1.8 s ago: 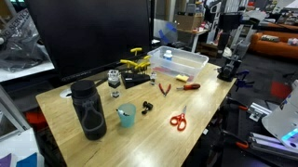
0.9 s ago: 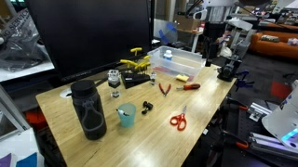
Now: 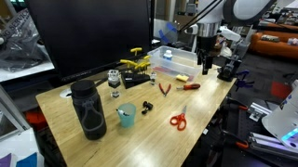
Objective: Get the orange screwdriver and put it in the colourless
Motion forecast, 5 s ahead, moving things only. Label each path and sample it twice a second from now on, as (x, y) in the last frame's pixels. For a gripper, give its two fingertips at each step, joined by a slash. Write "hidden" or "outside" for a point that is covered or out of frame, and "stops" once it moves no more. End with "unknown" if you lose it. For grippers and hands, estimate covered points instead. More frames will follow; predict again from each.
orange and black screwdriver: (189, 87) (189, 87) (189, 87) (189, 87) (189, 87) (189, 87) (190, 87) (192, 89) (191, 88) (189, 83) (184, 71)
gripper: (199, 65)/(204, 74) (190, 77)/(195, 87) (188, 80)/(194, 89) (186, 80)/(191, 89) (182, 83)/(186, 92) (181, 85)/(186, 94) (182, 88)/(185, 93) (183, 90)/(184, 91) (183, 88)/(184, 90) (180, 83)/(180, 84) (178, 72)/(178, 73)

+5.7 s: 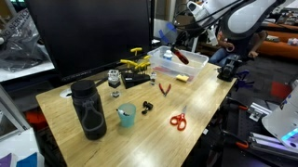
orange and black screwdriver: (178, 55) (187, 40) (188, 41) (191, 44) (193, 47) (194, 49) (194, 49) (196, 48) (194, 46) (190, 46) (188, 47)
gripper: (172, 49)/(172, 50) (182, 31)/(181, 33) (182, 33)/(182, 35) (184, 36)/(184, 38) (186, 41)/(186, 42) (187, 42)/(186, 43) (187, 42)/(186, 43) (188, 42)/(187, 43) (187, 39)/(186, 41) (184, 39)/(183, 40) (182, 40)/(181, 41)

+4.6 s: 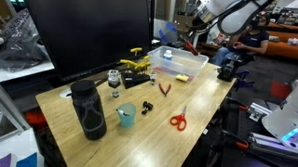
orange and black screwdriver: (190, 46) (188, 48) (188, 50) (189, 53) (189, 56) (189, 59) (188, 64) (183, 69) (180, 71) (178, 72) (177, 74)
gripper: (183, 39)/(183, 41) (182, 41)/(181, 42) (181, 43)/(181, 44) (182, 47)/(182, 48) (182, 50)/(181, 51) (182, 53)/(181, 54) (182, 58)/(181, 59) (178, 63)/(178, 64) (175, 62)/(174, 63) (175, 60)/(173, 63) (177, 53)/(171, 60)

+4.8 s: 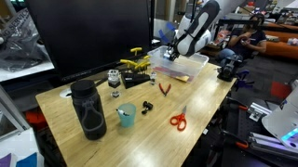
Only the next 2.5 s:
gripper: (176, 56)/(171, 62) (177, 49)/(170, 55) (174, 41)/(166, 48) (174, 43)/(168, 49) (174, 45)/(171, 52) (177, 48)/(175, 54)

